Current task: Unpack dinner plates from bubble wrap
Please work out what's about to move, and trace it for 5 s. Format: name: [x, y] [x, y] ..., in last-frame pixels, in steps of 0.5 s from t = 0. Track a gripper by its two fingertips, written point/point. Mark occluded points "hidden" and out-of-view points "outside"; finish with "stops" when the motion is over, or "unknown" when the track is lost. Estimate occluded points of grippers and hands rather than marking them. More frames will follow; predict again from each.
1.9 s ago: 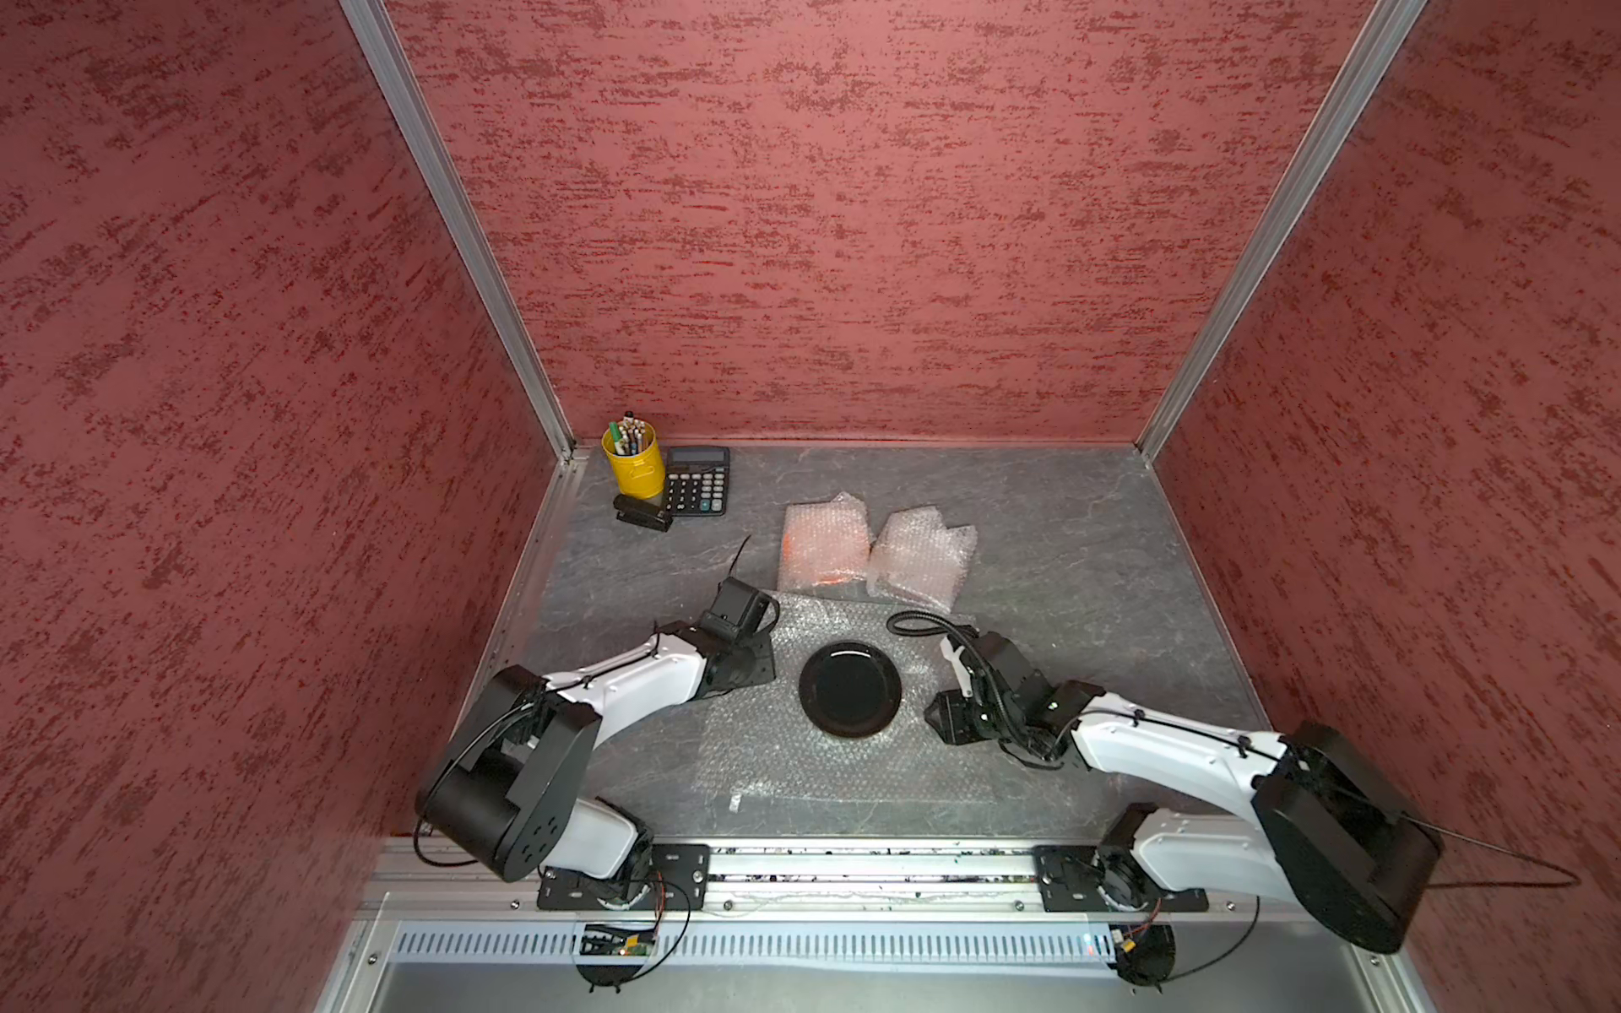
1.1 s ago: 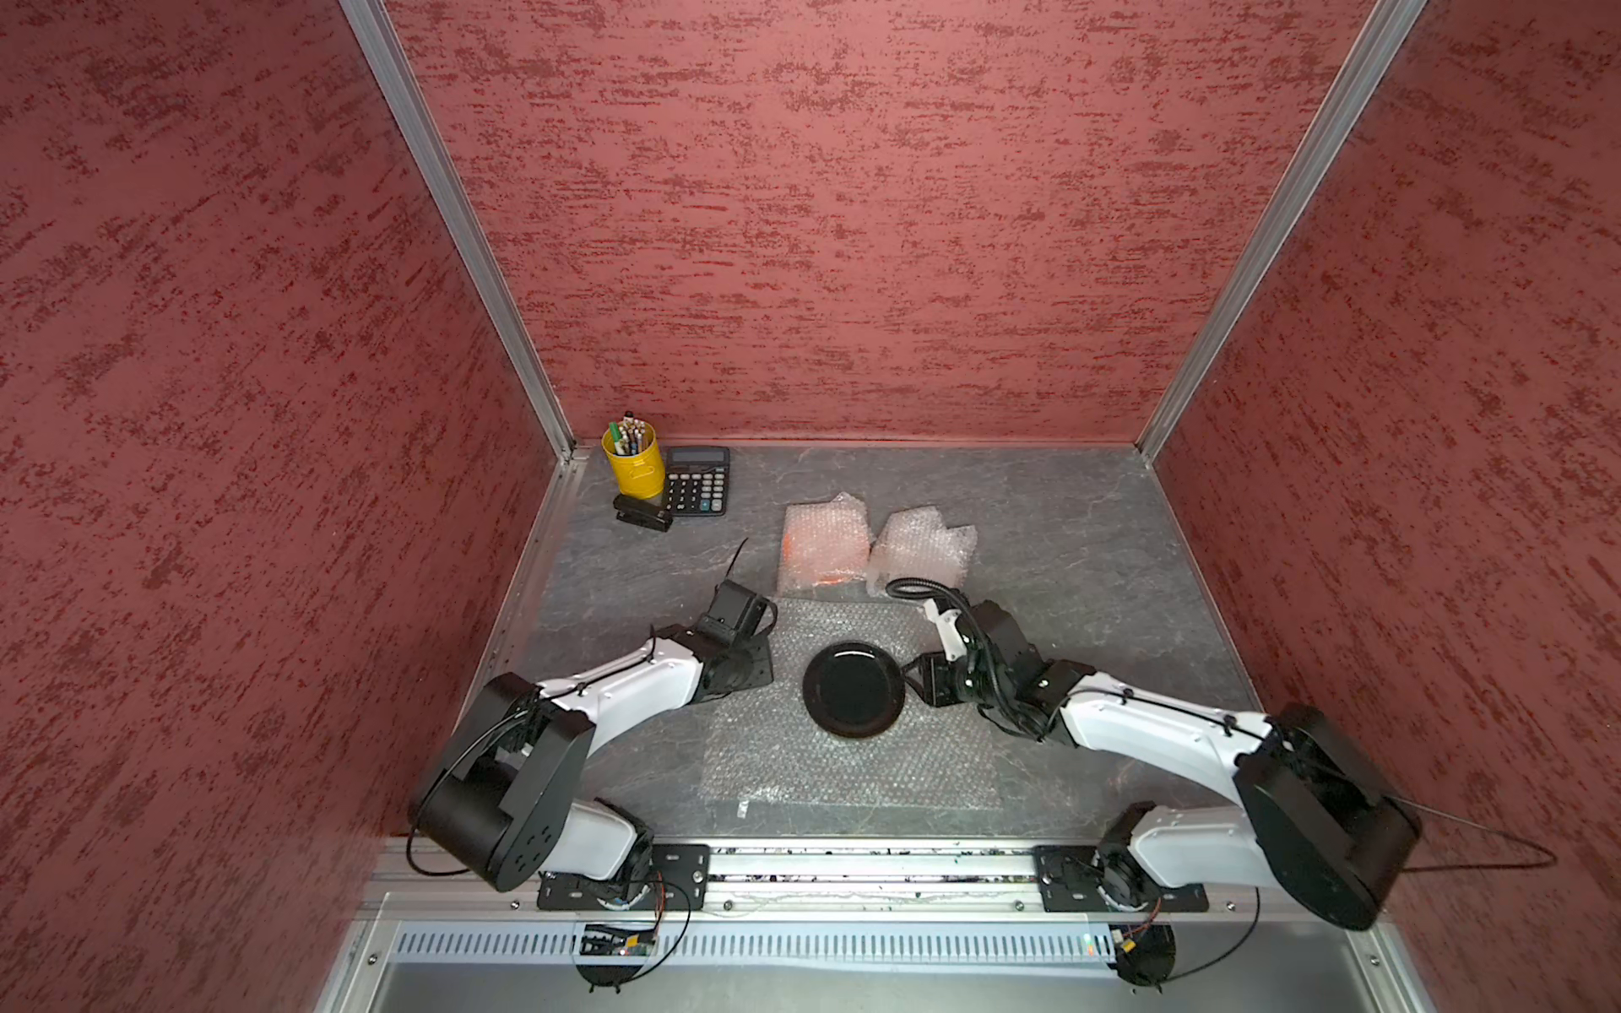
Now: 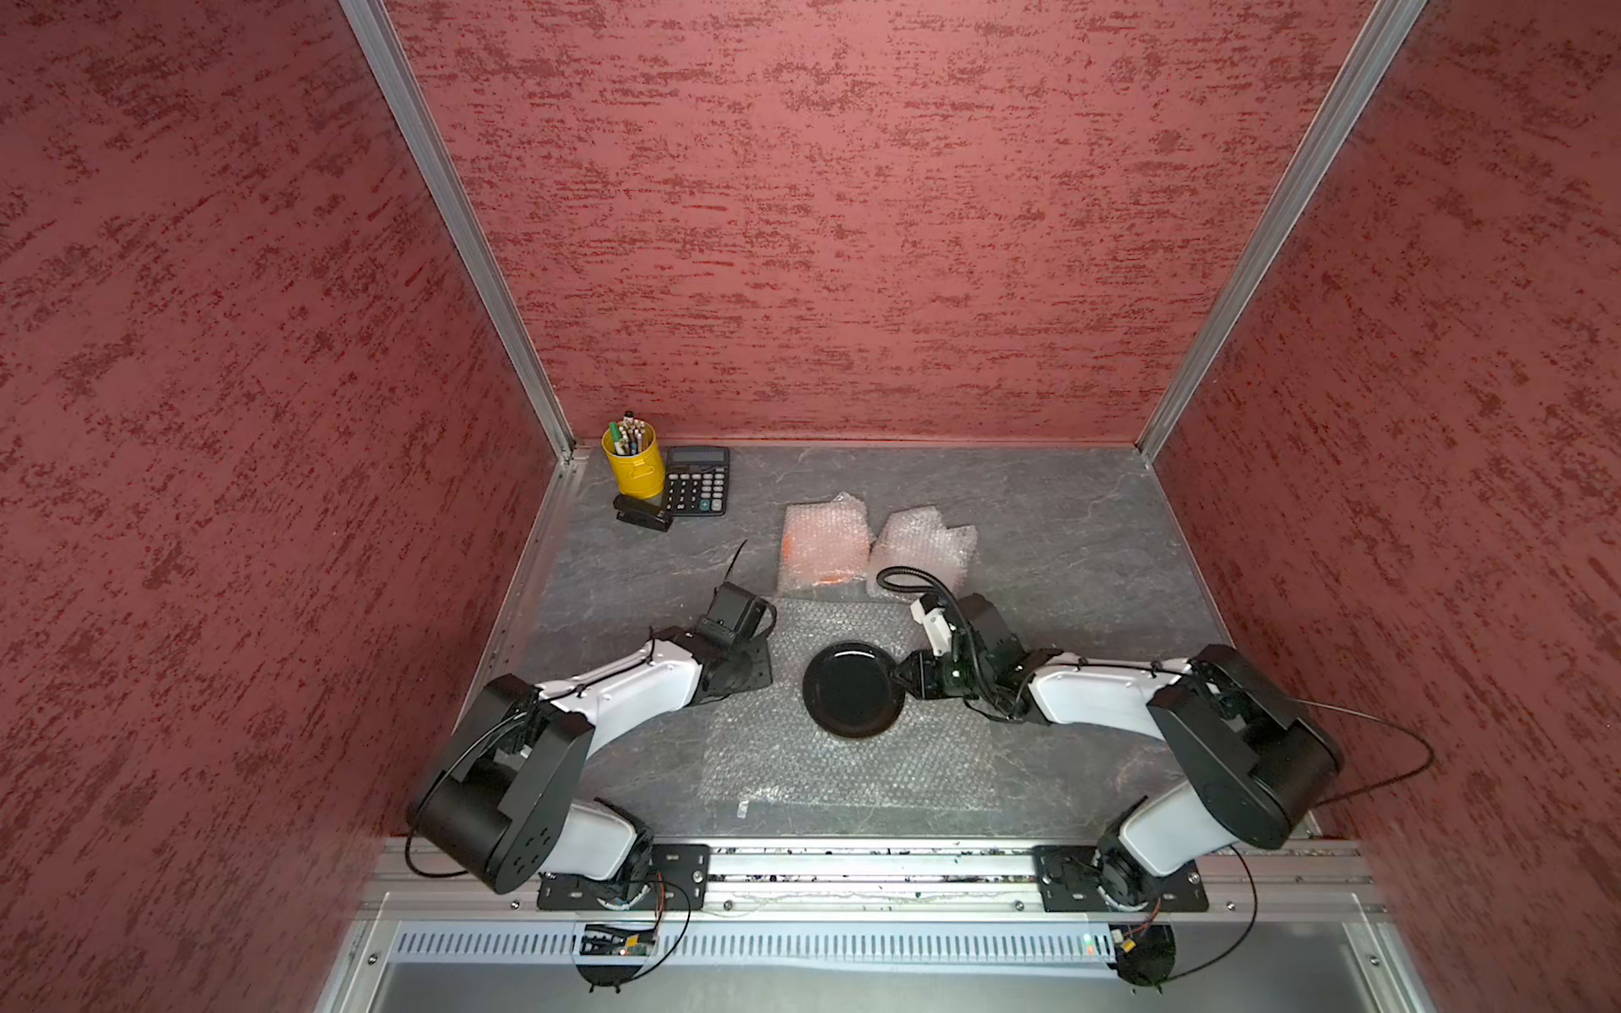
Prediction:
black plate: [854, 689] [854, 683] [873, 647] [915, 590] [993, 555] [1050, 546] [1079, 542] stops
robot's right gripper: [893, 675]/[900, 675] [896, 670]/[896, 670] [903, 641]/[903, 642] [959, 587]/[960, 587] [1040, 563]/[1040, 564] [1100, 570]/[1100, 571] [1119, 566]/[1119, 567] [1118, 570]/[1118, 571] [1115, 565]/[1120, 573] [1115, 566]/[1122, 578] [1089, 573]/[1099, 584]

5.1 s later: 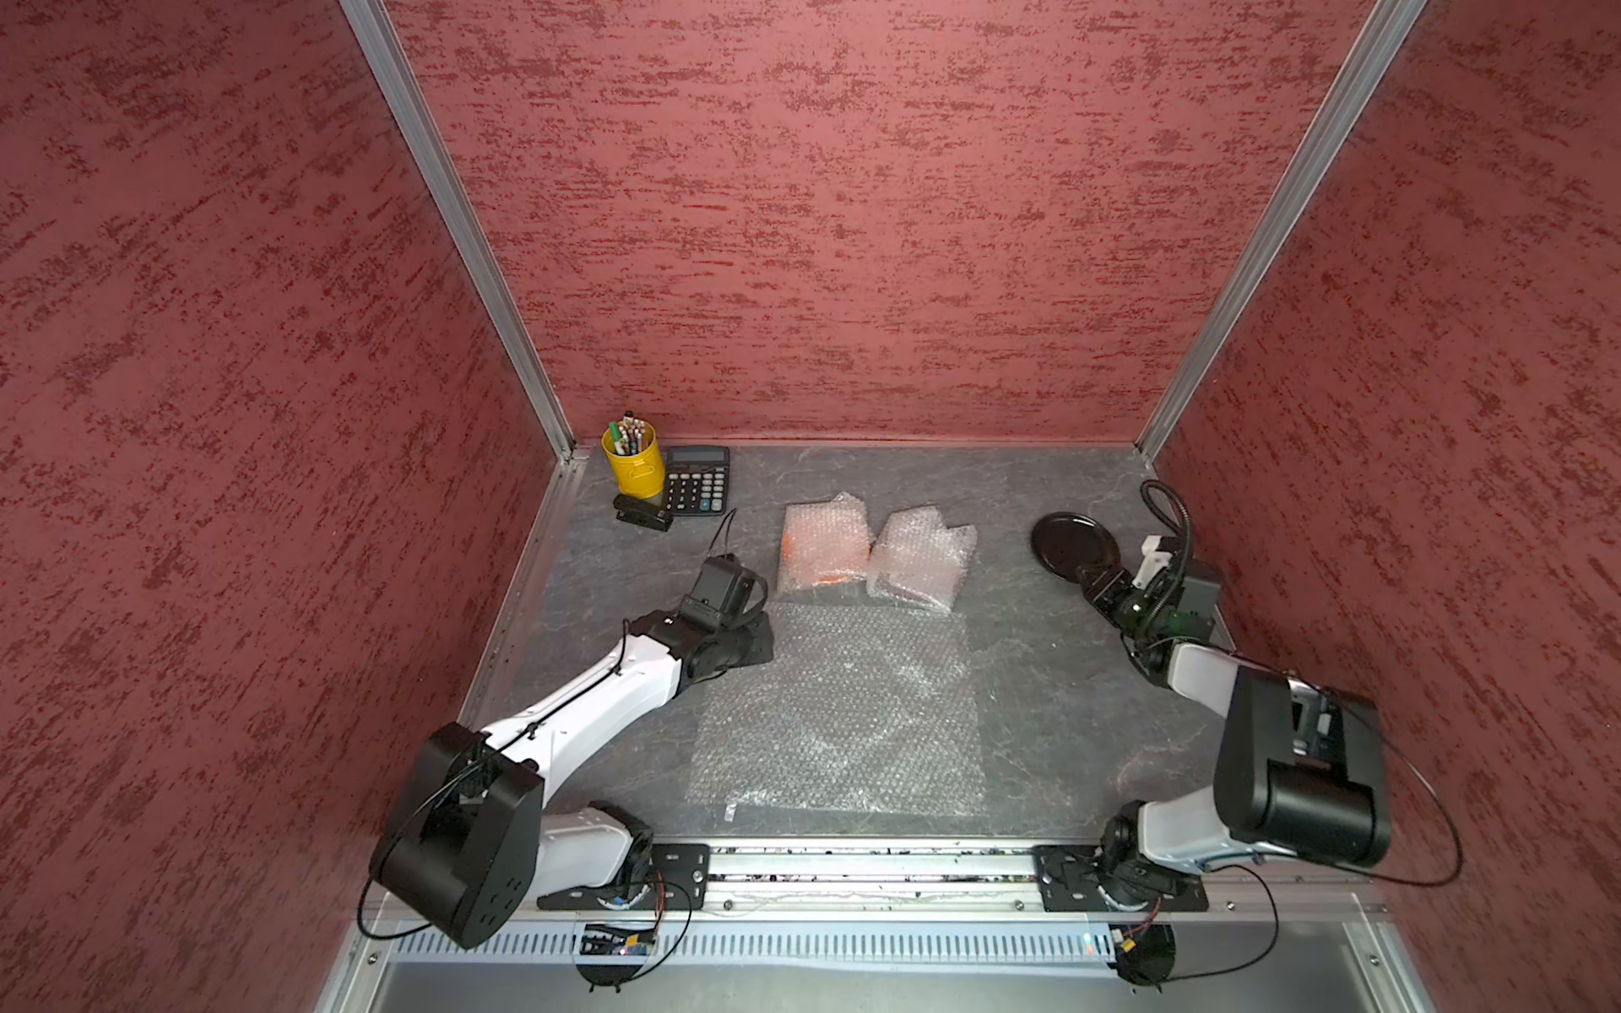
flat bubble wrap sheet: [841, 707] [841, 707] [841, 707] [839, 707] [800, 703] [724, 699] [671, 702] [636, 709] [617, 713] stops
robot's left gripper: [748, 643]/[771, 639] [926, 658]/[938, 658] [1010, 708]/[1010, 708] [985, 714]/[985, 714] [936, 705]/[936, 705] [851, 701]/[851, 701] [794, 692]/[794, 692] [757, 697]/[759, 696] [736, 693]/[759, 683] [751, 660]/[775, 650] [750, 660]/[774, 650]
robot's right gripper: [1079, 568]/[1089, 578] [1050, 575]/[1063, 583] [1051, 573]/[1064, 581] [1050, 572]/[1063, 581] [1050, 572]/[1063, 581] [1049, 574]/[1062, 583] [1040, 576]/[1053, 585] [1024, 577]/[1037, 585] [988, 582]/[1002, 590] [950, 574]/[963, 583] [944, 582]/[956, 591]

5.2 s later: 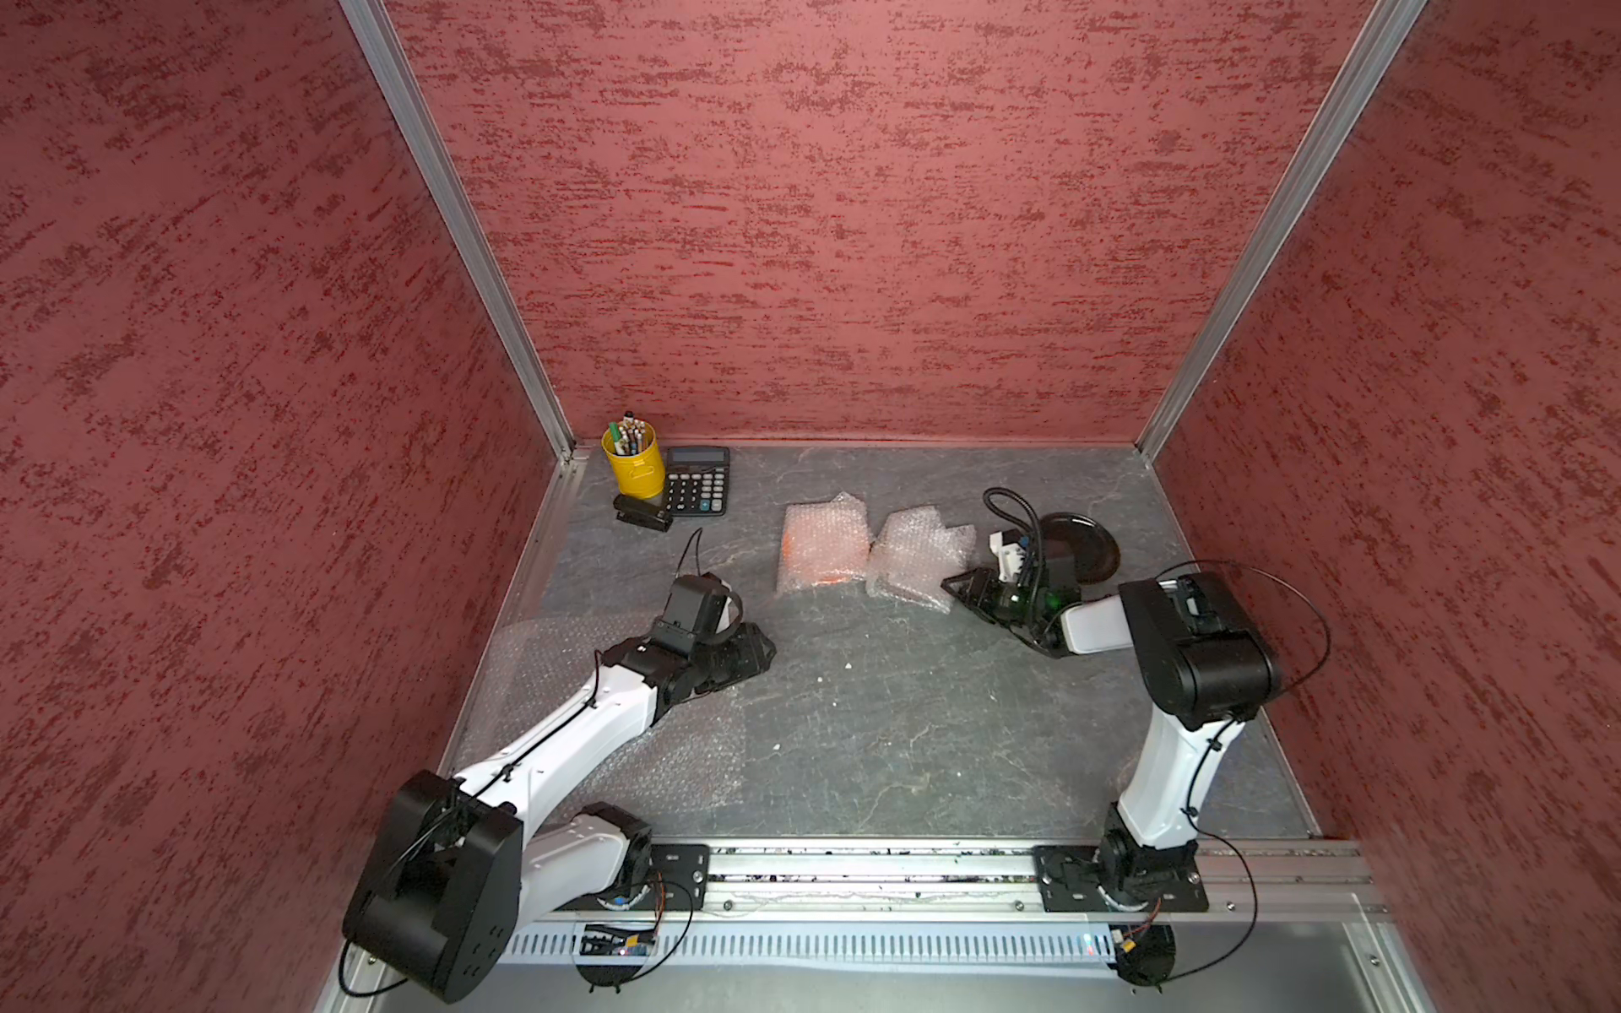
folded bubble wrap: [919, 560] [922, 569] [918, 605] [888, 643] [869, 659] stops
red patterned plate: [917, 562] [919, 573] [917, 610] [888, 646] [867, 661] stops
robot's left gripper: [750, 660]/[774, 650] [749, 660]/[773, 651] [769, 665]/[792, 657] [819, 650]/[843, 645] [822, 659]/[847, 655] [855, 646]/[884, 656] [884, 652]/[908, 668] [879, 660]/[896, 672] [889, 665]/[890, 666] [886, 661]/[886, 661] [869, 647]/[869, 647]
robot's right gripper: [943, 583]/[952, 590] [949, 597]/[954, 600] [956, 634]/[960, 636] [930, 668]/[934, 669] [898, 676]/[906, 678] [902, 655]/[916, 657] [911, 664]/[924, 667] [910, 662]/[923, 665] stops

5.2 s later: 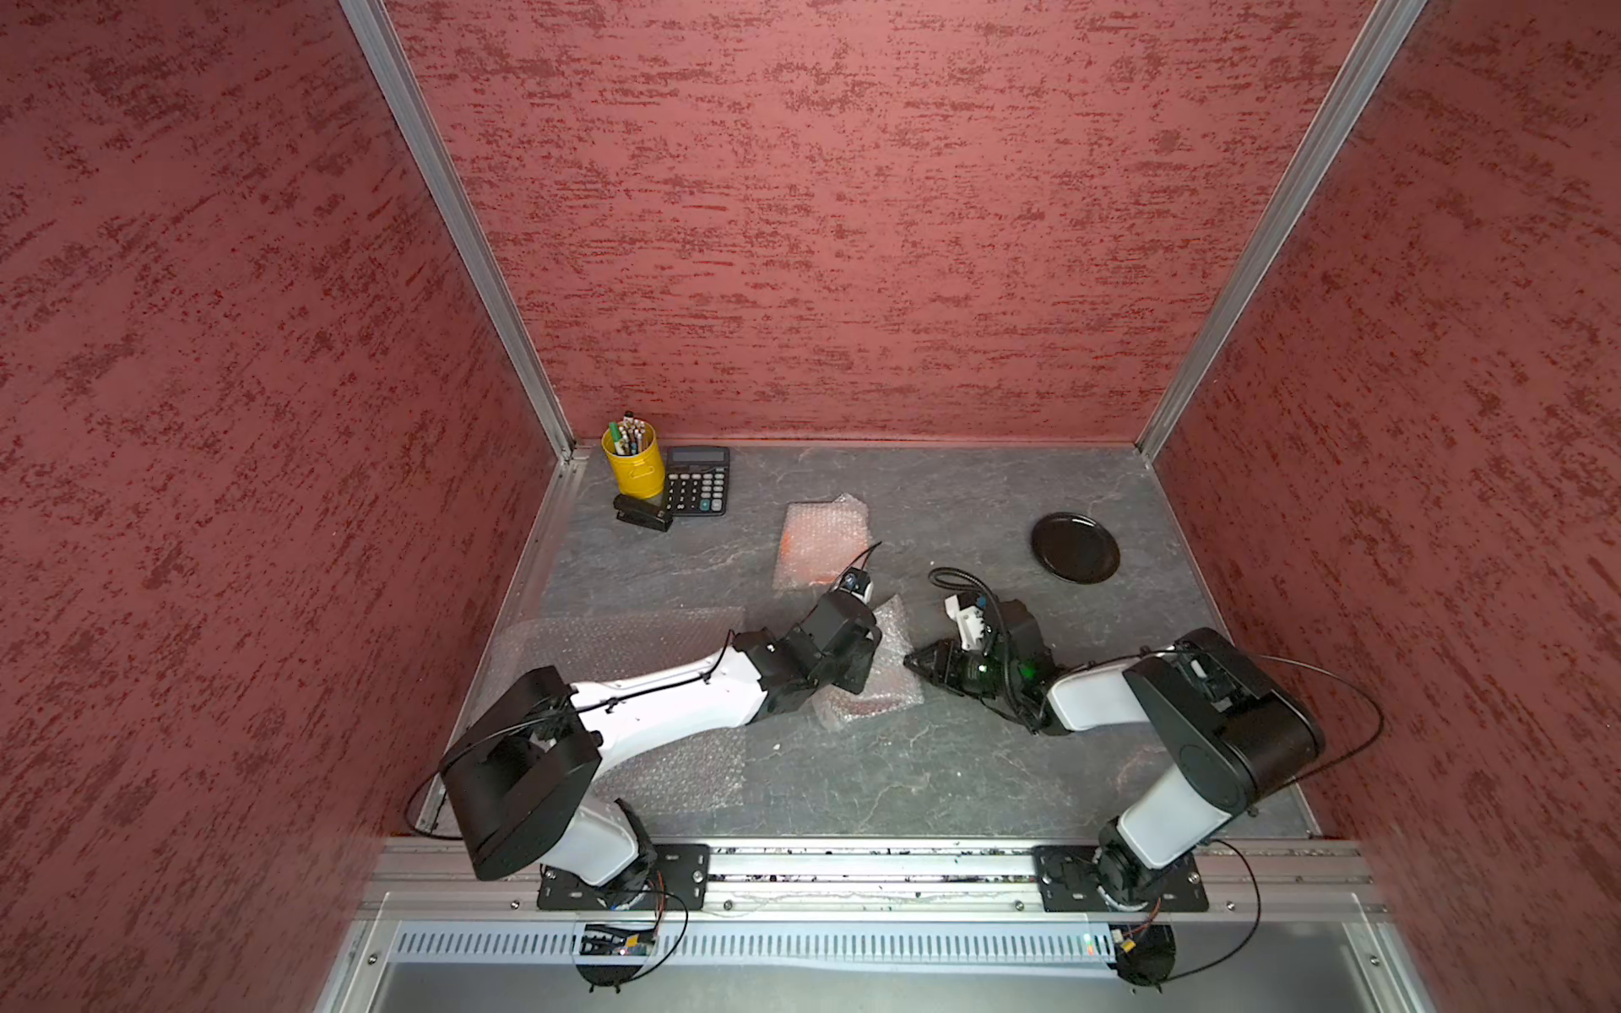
robot's left gripper: [856, 644]/[856, 644] [818, 648]/[818, 648] [791, 667]/[791, 667] [757, 669]/[779, 662] [731, 636]/[757, 630] [737, 625]/[761, 620] [757, 627]/[778, 623] [787, 628]/[792, 626] [787, 644]/[788, 643] stops
robot's right gripper: [907, 659]/[915, 663] [907, 624]/[923, 626] [869, 630]/[885, 629] [861, 645]/[877, 643] [839, 631]/[855, 628] [806, 638]/[819, 634] [793, 646]/[806, 642] [791, 644]/[804, 640] [793, 634]/[808, 629] [813, 647]/[830, 641] [823, 657]/[837, 651]

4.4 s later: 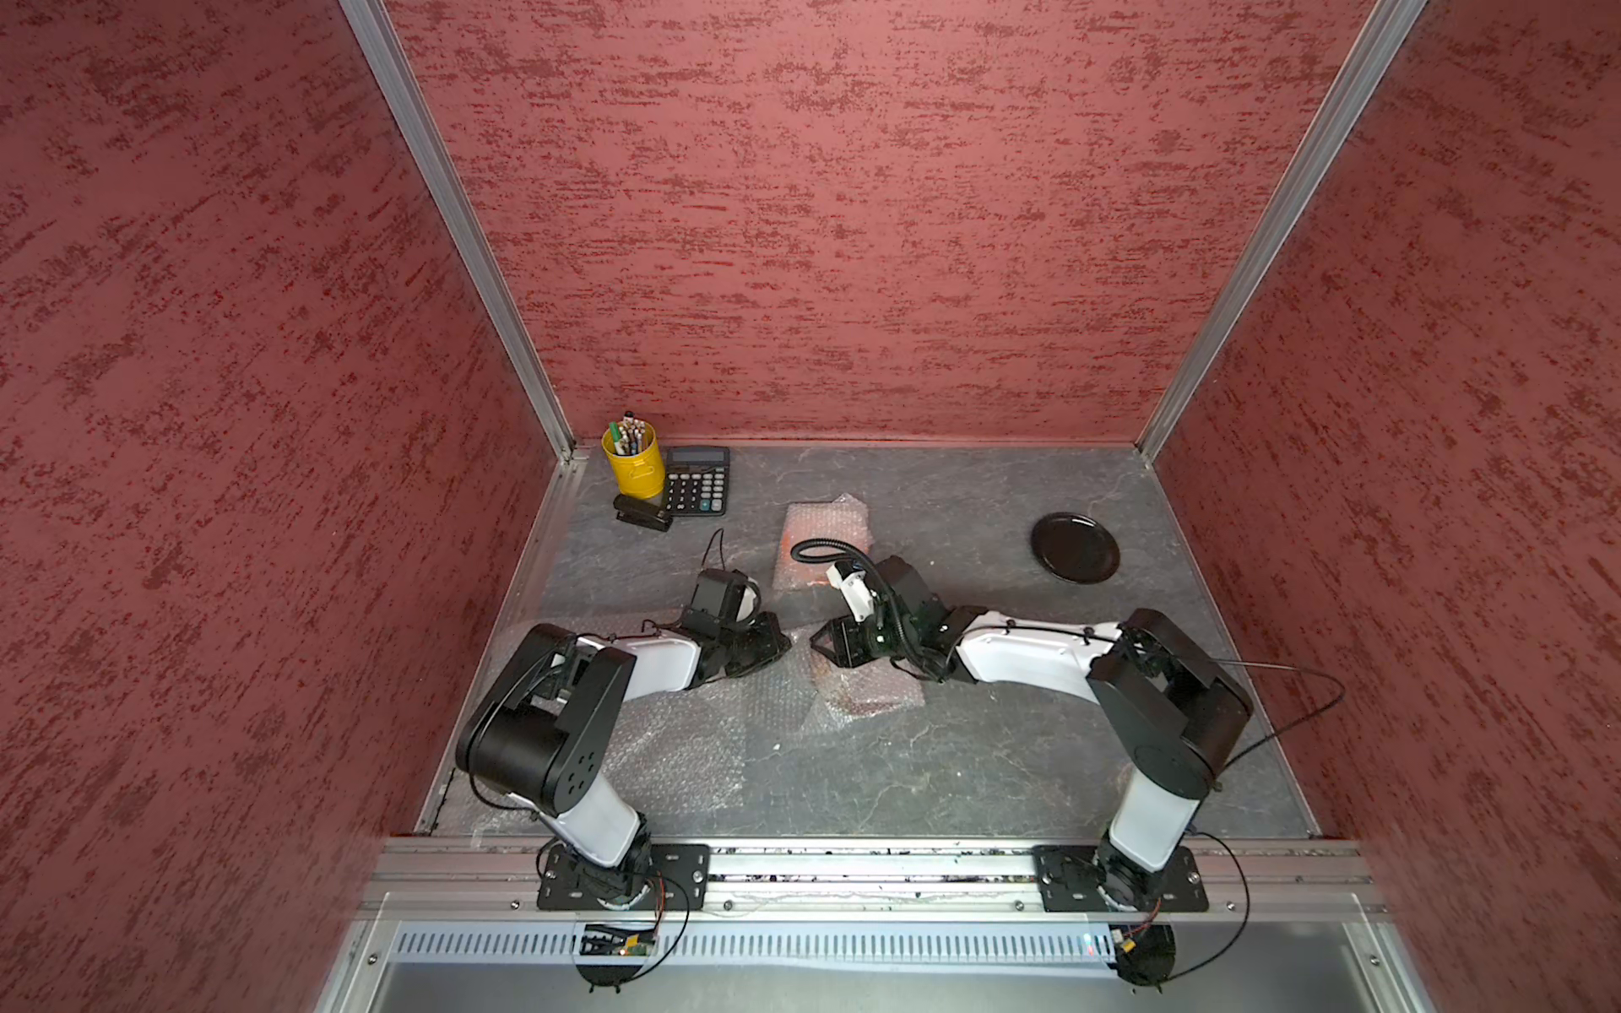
robot's left gripper: [789, 646]/[791, 645] [790, 646]/[792, 645] [791, 647]/[792, 646] [790, 648]/[791, 647] [790, 648]/[791, 648] [790, 649]/[791, 648] [790, 649]/[791, 648] [789, 650]/[791, 649] [789, 652]/[791, 651] [801, 612]/[828, 611] [832, 644]/[859, 661]
robot's right gripper: [812, 644]/[829, 638] [821, 657]/[837, 650] [841, 655]/[841, 655] [872, 630]/[872, 630] [924, 624]/[924, 624] [956, 632]/[962, 632] [971, 597]/[998, 602] [911, 614]/[934, 609] [918, 646]/[941, 642] stops

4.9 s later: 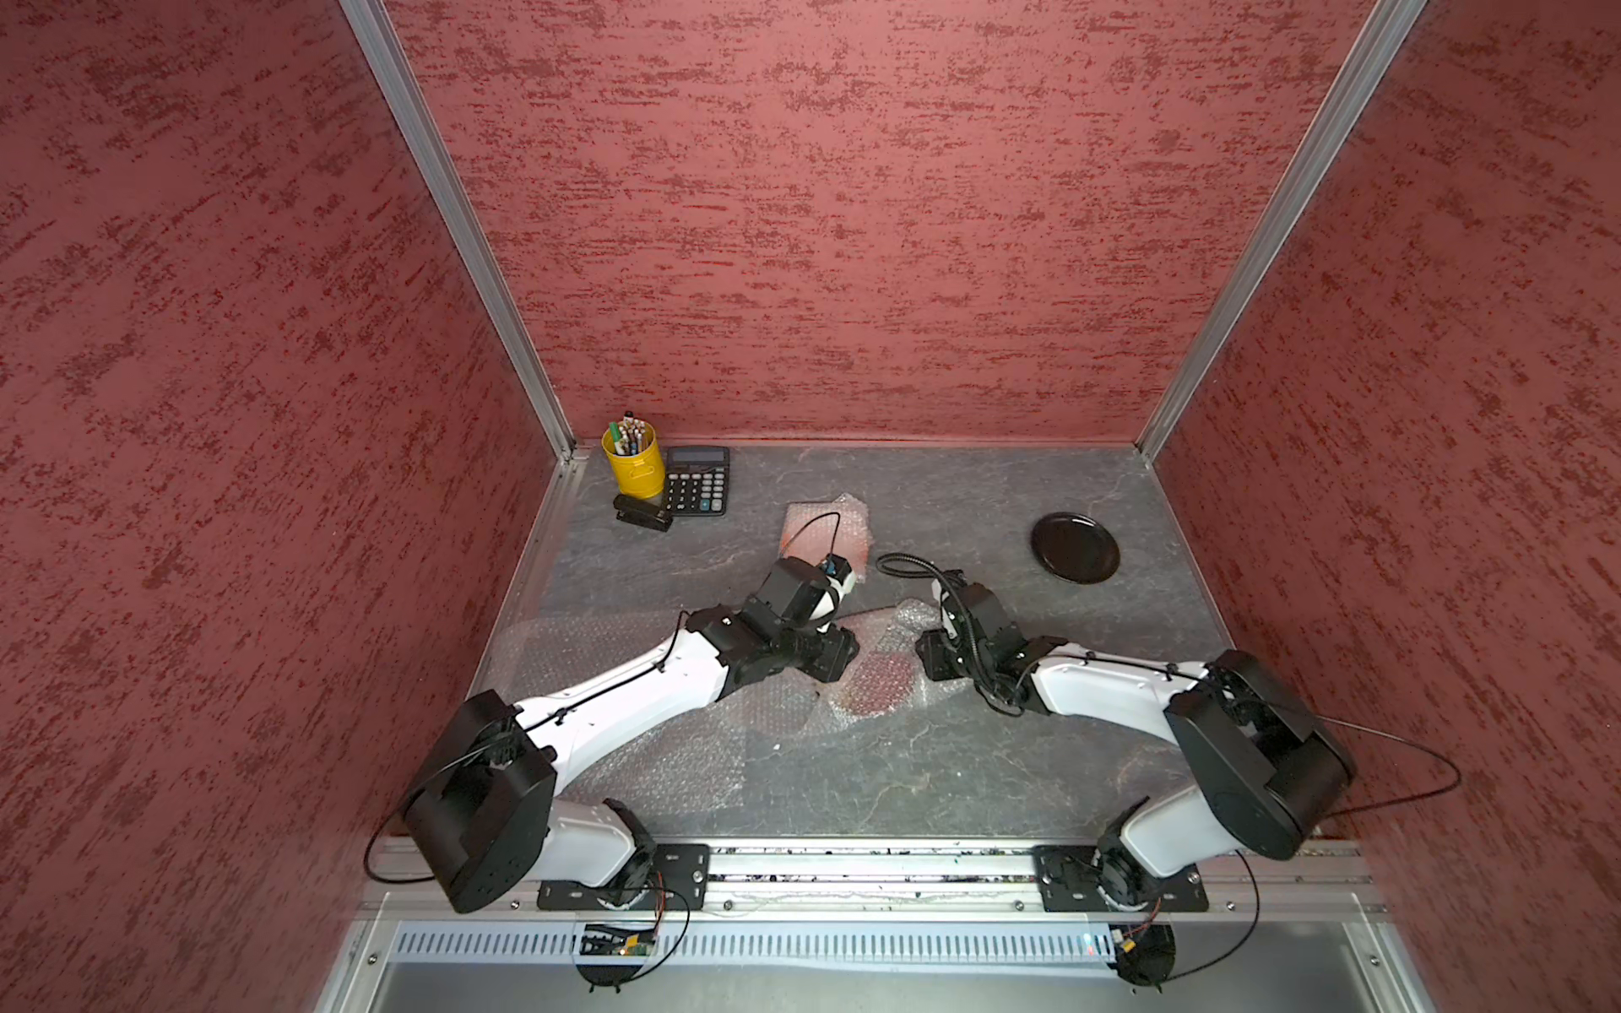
robot's left gripper: [829, 636]/[856, 650] [836, 666]/[860, 688] [835, 678]/[848, 692] [833, 676]/[833, 676] [816, 626]/[816, 626] [796, 601]/[796, 601] [765, 571]/[800, 580] [757, 633]/[783, 633] [771, 685]/[794, 683] [790, 703]/[812, 703] [782, 718]/[806, 715]
robot's right gripper: [918, 647]/[939, 645] [917, 648]/[939, 645] [917, 648]/[939, 645] [917, 648]/[939, 645] [912, 645]/[933, 643] [910, 645]/[931, 643] [910, 645]/[931, 642] [911, 644]/[932, 641] [909, 637]/[930, 634] [907, 630]/[928, 628] [901, 607]/[924, 602]

